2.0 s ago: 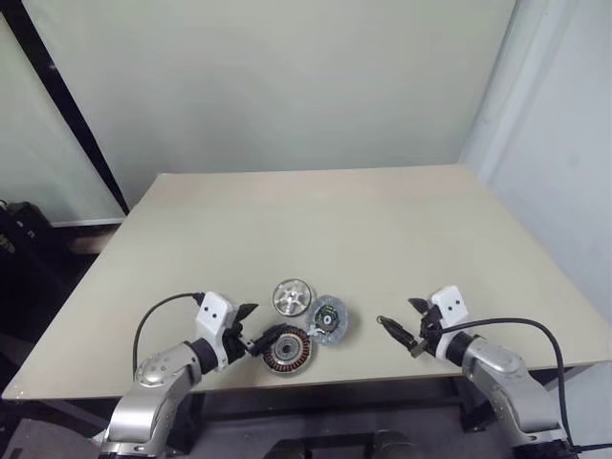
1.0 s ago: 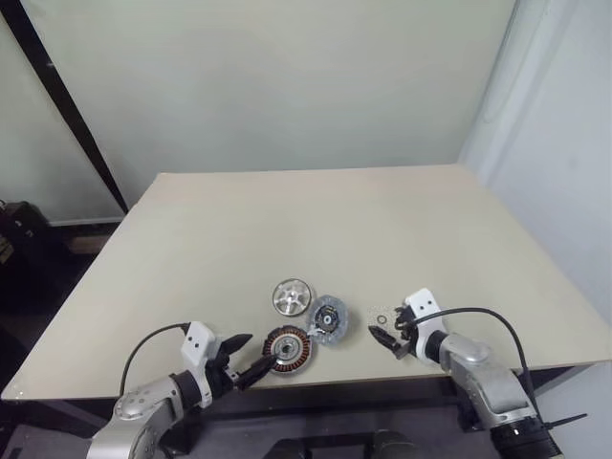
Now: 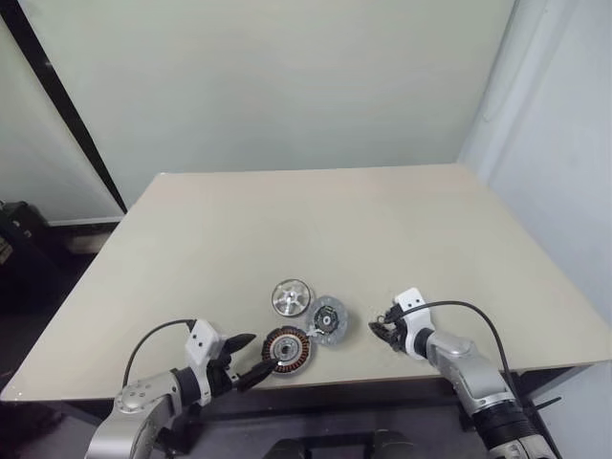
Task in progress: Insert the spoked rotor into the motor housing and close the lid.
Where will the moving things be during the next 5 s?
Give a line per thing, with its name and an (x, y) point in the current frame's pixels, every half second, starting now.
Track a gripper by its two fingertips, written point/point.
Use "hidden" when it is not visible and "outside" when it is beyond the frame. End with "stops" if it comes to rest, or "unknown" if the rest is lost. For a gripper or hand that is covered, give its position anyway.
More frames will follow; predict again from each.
small black washer: (381, 319) (381, 319) (382, 294) (341, 315) (300, 337) (283, 348) stops
left gripper: (256, 336)/(278, 360) (260, 335)/(282, 360) (257, 334)/(277, 359) (255, 337)/(275, 363) (253, 340)/(273, 368) (252, 340)/(271, 369) (250, 339)/(269, 367) (249, 338)/(269, 366) (249, 338)/(269, 366) (247, 329)/(268, 356) (243, 315)/(266, 339)
right gripper: (368, 323)/(385, 315) (376, 321)/(381, 317) (378, 296)/(382, 291) (338, 317)/(342, 312) (298, 339)/(302, 334) (281, 351)/(285, 345) (282, 352)/(286, 346) (282, 352)/(286, 345) (270, 363)/(292, 338) (289, 303)/(307, 280) (362, 277)/(366, 273)

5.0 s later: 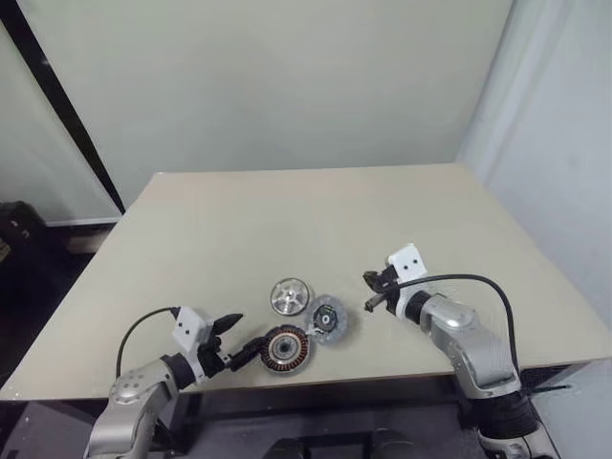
silver spoked rotor: (292, 297) (292, 297) (292, 297) (292, 297) (294, 298) (295, 298) (295, 299) (295, 300) (296, 300) (303, 297) (284, 282)
left gripper: (243, 315)/(266, 339) (236, 303)/(265, 317) (239, 295)/(269, 306) (257, 302)/(282, 303) (270, 301)/(287, 300) (283, 300)/(293, 296) (283, 298)/(294, 294) (277, 296)/(295, 289) (286, 298)/(295, 294) (286, 296)/(290, 290) (264, 282)/(267, 277)
right gripper: (362, 277)/(366, 273) (364, 283)/(368, 279) (344, 296)/(360, 281) (319, 324)/(344, 290) (320, 326)/(345, 292) (320, 328)/(346, 294) (321, 328)/(347, 295) (321, 329)/(347, 296) (319, 329)/(346, 296) (319, 329)/(346, 297) (320, 331)/(348, 301)

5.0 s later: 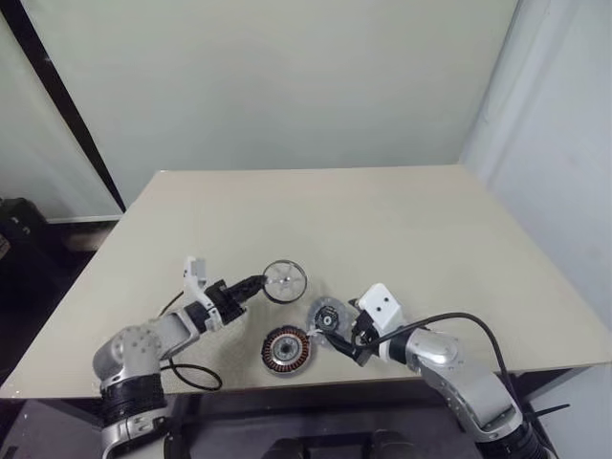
silver spoked rotor: (284, 282) (280, 310) (289, 327) (286, 342) stops
left gripper: (264, 282)/(267, 277) (258, 310)/(261, 305) (267, 329)/(270, 322) (264, 340)/(267, 335) (268, 341)/(273, 335) (258, 321)/(269, 313) (242, 284)/(257, 278) (227, 274)/(258, 276) (227, 279)/(257, 282) (225, 285)/(256, 288) (227, 300)/(255, 313)
right gripper: (320, 331)/(348, 301) (330, 341)/(353, 309) (338, 361)/(360, 323) (337, 362)/(360, 324) (338, 360)/(361, 322) (338, 364)/(359, 328) (333, 377)/(345, 352) (321, 360)/(325, 355) (306, 361)/(310, 356) (294, 359)/(297, 354) (308, 365)/(312, 360)

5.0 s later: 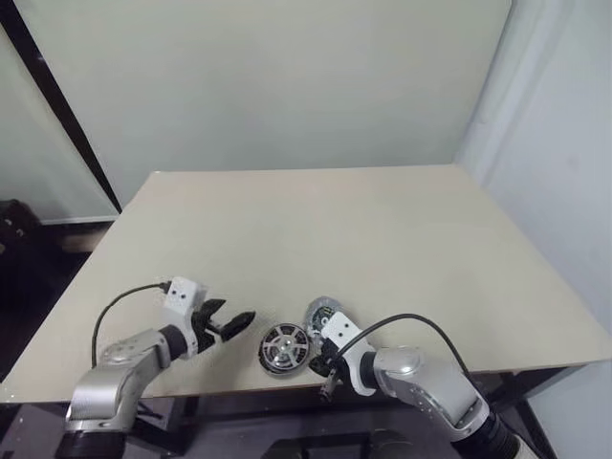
silver spoked rotor: (285, 347) (283, 345) (279, 349) (279, 350) (279, 350) (279, 350) (279, 349) (282, 346) (284, 343) (289, 338) (296, 335)
motor housing with copper coils: (283, 351) (280, 351) (279, 352) (279, 352) (279, 352) (279, 352) (280, 351) (283, 348) (285, 345) (289, 341) (296, 338)
round grey motor lid: (324, 320) (322, 319) (322, 323) (321, 323) (322, 323) (322, 323) (323, 322) (327, 328) (331, 334) (338, 337) (344, 332)
left gripper: (227, 300)/(255, 313) (226, 323)/(252, 339) (226, 330)/(253, 345) (232, 335)/(256, 349) (229, 343)/(255, 358) (229, 339)/(253, 355) (234, 347)/(258, 362) stops
right gripper: (308, 365)/(312, 360) (303, 360)/(307, 355) (301, 356)/(305, 352) (306, 358)/(312, 349) (297, 380)/(330, 335) (302, 378)/(333, 335) (309, 387)/(326, 339) (304, 383)/(320, 340) (300, 379)/(314, 341) (303, 373)/(316, 338) (310, 369)/(322, 335)

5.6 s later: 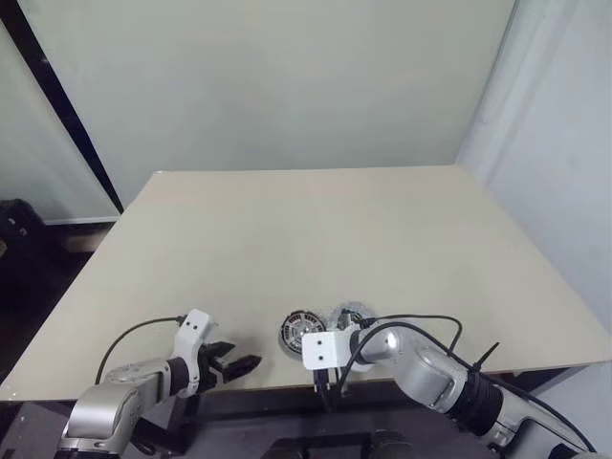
round grey motor lid: (352, 325) (348, 327) (345, 326) (337, 325) (298, 326) (297, 330) (297, 333) stops
left gripper: (235, 345)/(262, 358) (237, 343)/(263, 356) (239, 339)/(265, 353) (242, 330)/(267, 346) (240, 332)/(265, 347) (240, 330)/(265, 346) (240, 328)/(266, 345) (242, 329)/(264, 342) (253, 331)/(258, 333) (251, 329)/(256, 331) (253, 326)/(257, 329)
right gripper: (318, 364)/(330, 332) (320, 349)/(331, 324) (336, 329)/(345, 314) (374, 313)/(382, 304) (314, 327)/(326, 308) (298, 334)/(315, 308) (283, 340)/(303, 308) (281, 340)/(303, 308) (285, 343)/(307, 315) (286, 344)/(305, 317) (284, 344)/(304, 320)

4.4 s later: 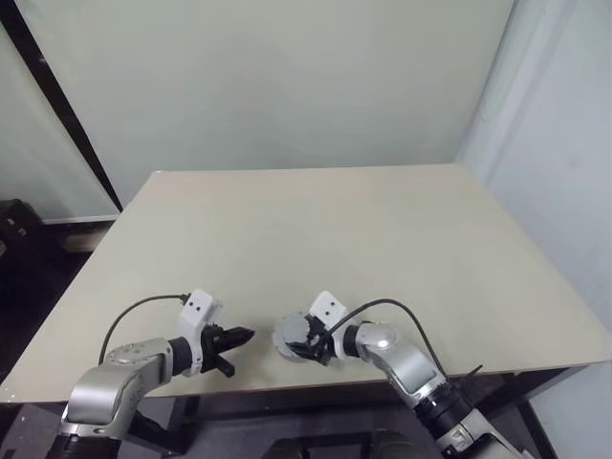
left gripper: (251, 330)/(255, 332) (252, 326)/(256, 329) (263, 327)/(267, 329) (274, 327)/(278, 330) (280, 324)/(285, 327) (275, 324)/(279, 327) (277, 326)/(281, 329) (280, 327)/(284, 330) stops
right gripper: (286, 344)/(305, 317) (284, 344)/(304, 320) (284, 345)/(303, 321) (285, 345)/(302, 321) (287, 346)/(303, 322) (286, 344)/(301, 320) (285, 343)/(300, 321) (287, 345)/(302, 322) (288, 345)/(303, 322) (294, 344)/(311, 318) (320, 324)/(324, 319)

